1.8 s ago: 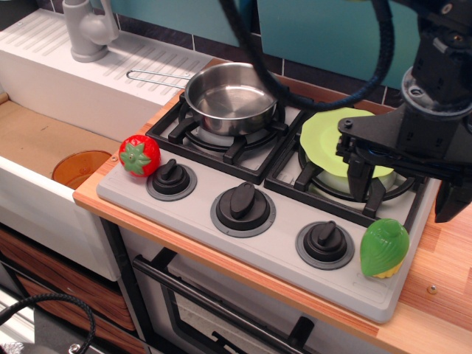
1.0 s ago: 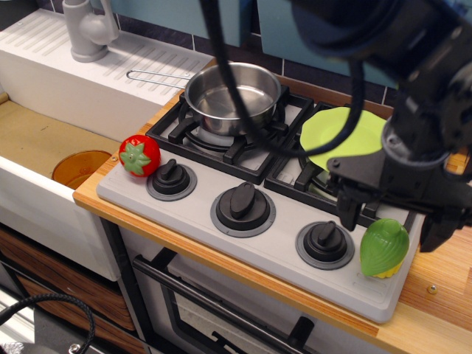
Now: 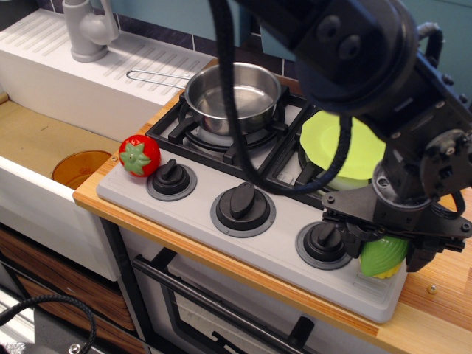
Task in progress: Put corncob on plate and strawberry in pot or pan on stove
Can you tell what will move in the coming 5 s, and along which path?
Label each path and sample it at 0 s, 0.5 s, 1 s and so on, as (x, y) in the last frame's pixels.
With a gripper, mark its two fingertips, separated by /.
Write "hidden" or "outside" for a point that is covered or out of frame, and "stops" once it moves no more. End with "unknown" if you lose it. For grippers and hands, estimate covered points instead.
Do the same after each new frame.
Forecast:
green and yellow toy corncob: (384, 248) (413, 218) (397, 151) (372, 116) (367, 120) (367, 126) stops
black robot gripper: (353, 257)/(412, 271) (379, 220)/(444, 238) (365, 156)/(424, 172) (343, 125)/(396, 136) (339, 125)/(393, 136) (339, 127)/(394, 138) (335, 129)/(399, 143) (337, 121)/(405, 140) (326, 111)/(394, 129) (320, 105)/(387, 121) (276, 96)/(340, 112)

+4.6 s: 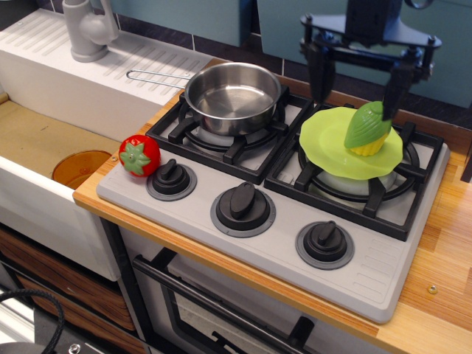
black robot gripper: (319, 104)/(387, 120) (266, 94)/(328, 109) (212, 84)/(269, 99) (173, 90)/(226, 105) (155, 103)/(207, 117) (157, 100)/(208, 115) (142, 90)/(194, 109) (122, 96)/(174, 117) (114, 109)/(164, 129) (113, 117)/(160, 135) (112, 130)/(158, 146)

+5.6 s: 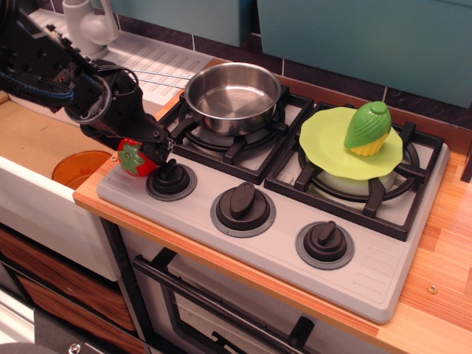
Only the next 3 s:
red toy strawberry: (138, 156) (135, 152) (137, 140) (152, 104) (172, 67) (192, 63) (212, 59)
black robot gripper: (118, 150)/(162, 165) (115, 158)/(154, 170) (115, 145)/(158, 159) (128, 108)/(175, 123) (146, 73)/(196, 88) (166, 69)/(215, 83) (186, 66)/(234, 78)

